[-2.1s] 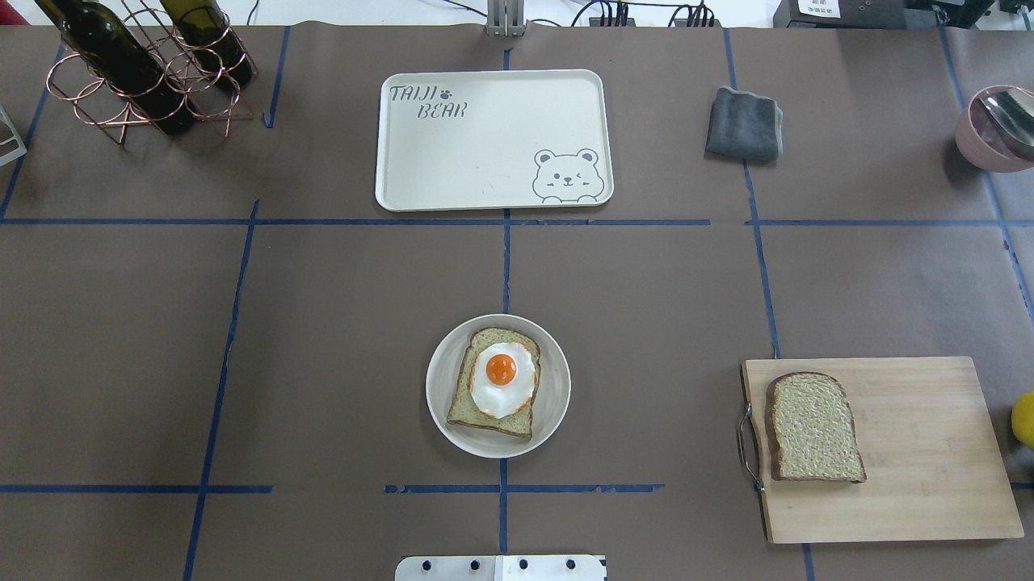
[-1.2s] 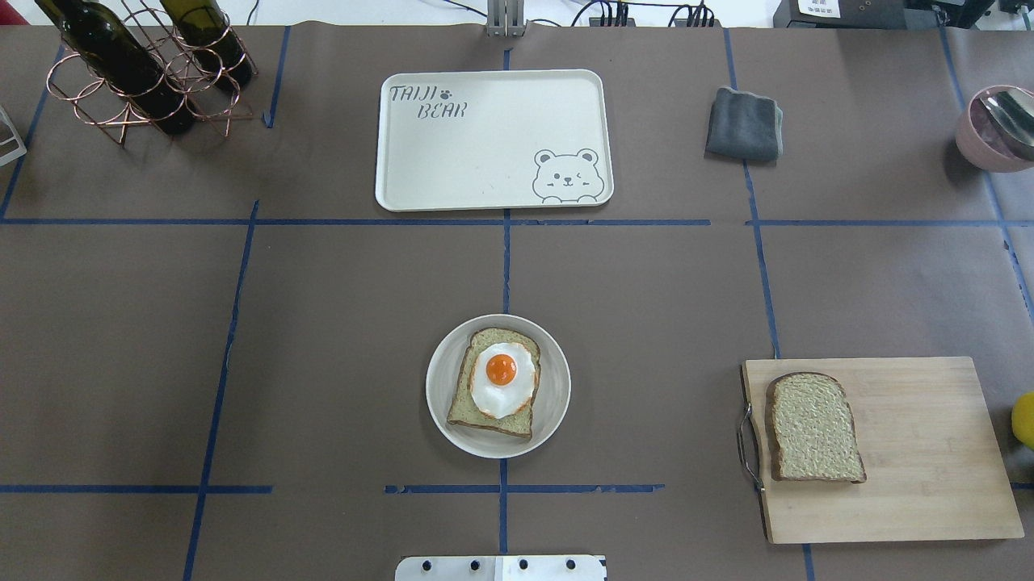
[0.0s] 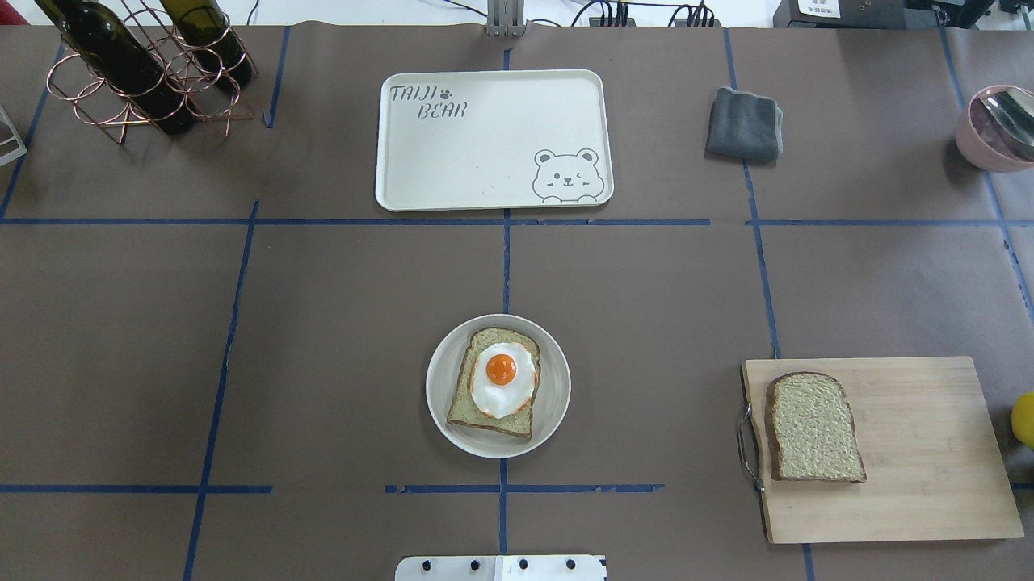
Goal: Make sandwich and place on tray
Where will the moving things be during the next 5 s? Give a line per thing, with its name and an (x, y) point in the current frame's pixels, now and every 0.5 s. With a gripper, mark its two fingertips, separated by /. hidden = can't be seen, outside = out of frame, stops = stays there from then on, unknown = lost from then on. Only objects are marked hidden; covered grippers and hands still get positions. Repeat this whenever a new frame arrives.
plain bread slice: (814, 428) (814, 428) (814, 428) (814, 428) (813, 428) (811, 429) (809, 429) (801, 434) (791, 439) (757, 439) (647, 412)
robot's right gripper: outside (991, 252)/outside (877, 317)/(929, 312) (828, 383)/(878, 380) (832, 410)/(873, 406) (822, 418)/(861, 413) (822, 423)/(850, 418) (834, 421)/(835, 421) (825, 428)/(826, 427) (789, 426)/(790, 426) (678, 391)/(679, 391)

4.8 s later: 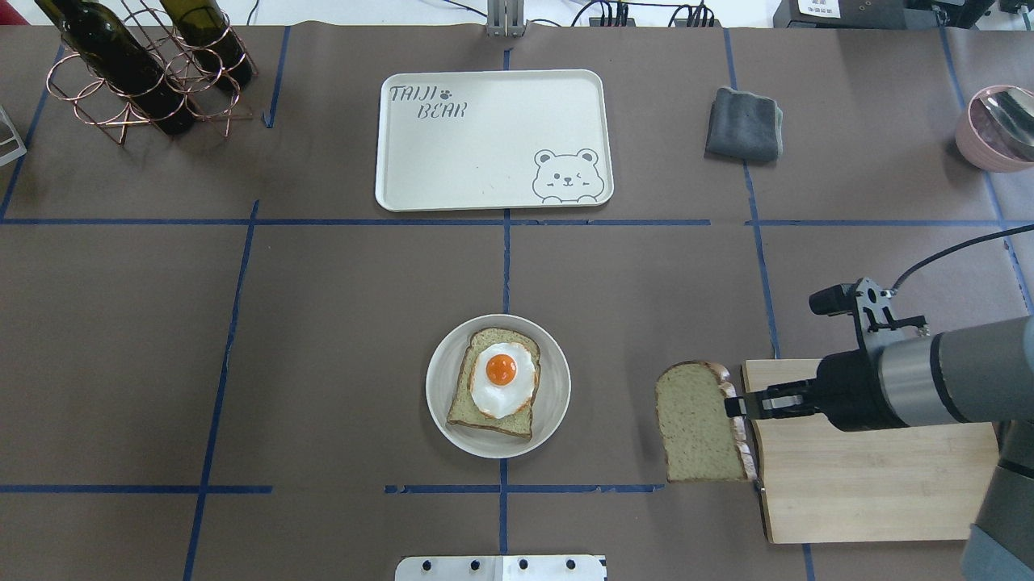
plain bread slice: (703, 423) (557, 396) (480, 388) (477, 383) (475, 378) (482, 381) (484, 388) stops
robot's right gripper: (728, 408)/(729, 408) (581, 372)/(582, 372) (500, 374)/(501, 374) (502, 371)/(503, 371) (494, 363)/(494, 363) (511, 365)/(512, 365) (520, 382)/(520, 382) (504, 385)/(535, 384) (527, 344)/(592, 344) (613, 286)/(677, 276) (798, 235)/(855, 215)

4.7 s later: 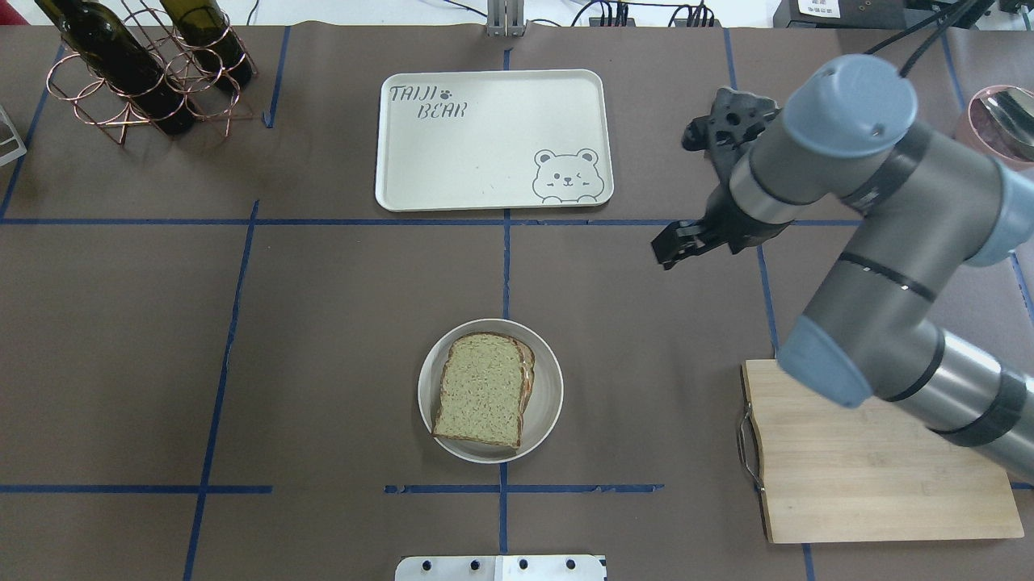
robot's left gripper: outside outside outside (35, 174)/(89, 188) (238, 243)/(294, 247) (338, 313)/(392, 314) (371, 352)/(421, 347) (396, 373)/(430, 368) (409, 382)/(435, 379) (420, 387)/(436, 385) (428, 387)/(437, 386)
robot's right gripper: (663, 265)/(725, 251) (887, 231)/(942, 207) outside outside outside outside outside outside stops

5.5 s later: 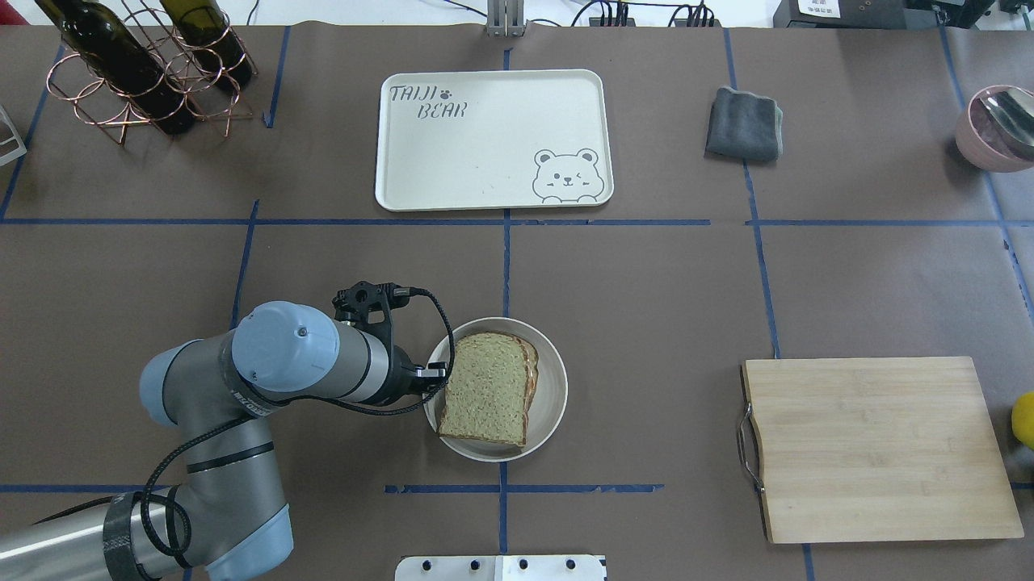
plain bread slice: (486, 389) (490, 382) (494, 376) (488, 329) (481, 260) (491, 204) (508, 160) (511, 128) (489, 124) stops
round white plate: (496, 389) (499, 383) (502, 377) (498, 331) (489, 263) (500, 210) (513, 168) (517, 135) (496, 129) stops
bread slice with egg topping: (493, 389) (496, 383) (499, 377) (494, 331) (487, 263) (497, 209) (511, 165) (514, 133) (493, 129) stops
robot's left gripper: (426, 388)/(435, 387) (430, 387)/(433, 387) (435, 380)/(437, 380) (427, 329)/(430, 328) (417, 261)/(420, 261) (431, 212)/(434, 211) (447, 169)/(449, 168) (453, 140)/(455, 140) (435, 138)/(437, 137) (430, 140)/(432, 140) (427, 137)/(444, 132)

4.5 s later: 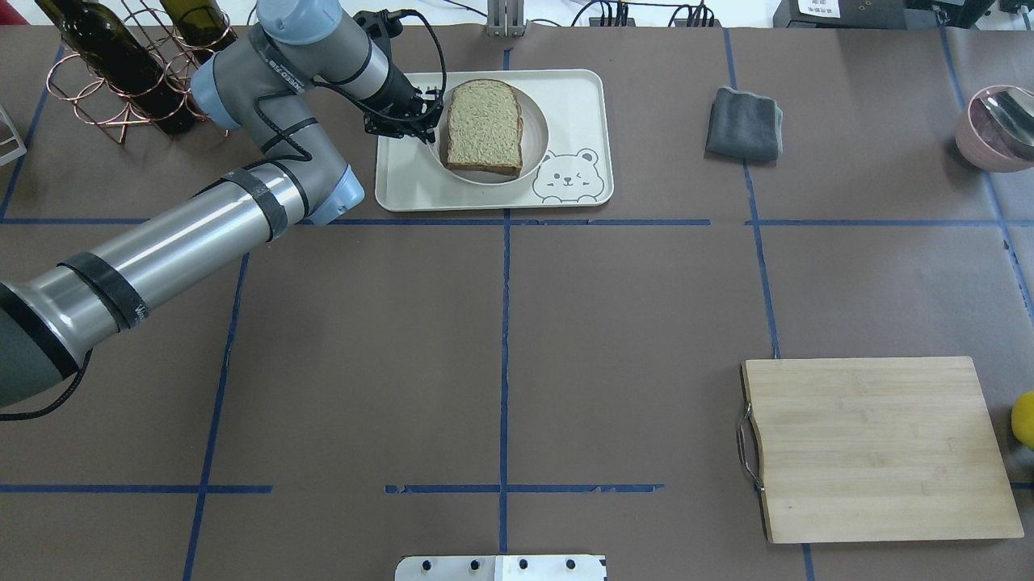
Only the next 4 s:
robot's left gripper: (430, 140)/(432, 140) (426, 137)/(446, 131) (406, 115)/(456, 104) (355, 114)/(409, 112) (220, 142)/(276, 156) (7, 137)/(68, 159) outside outside outside

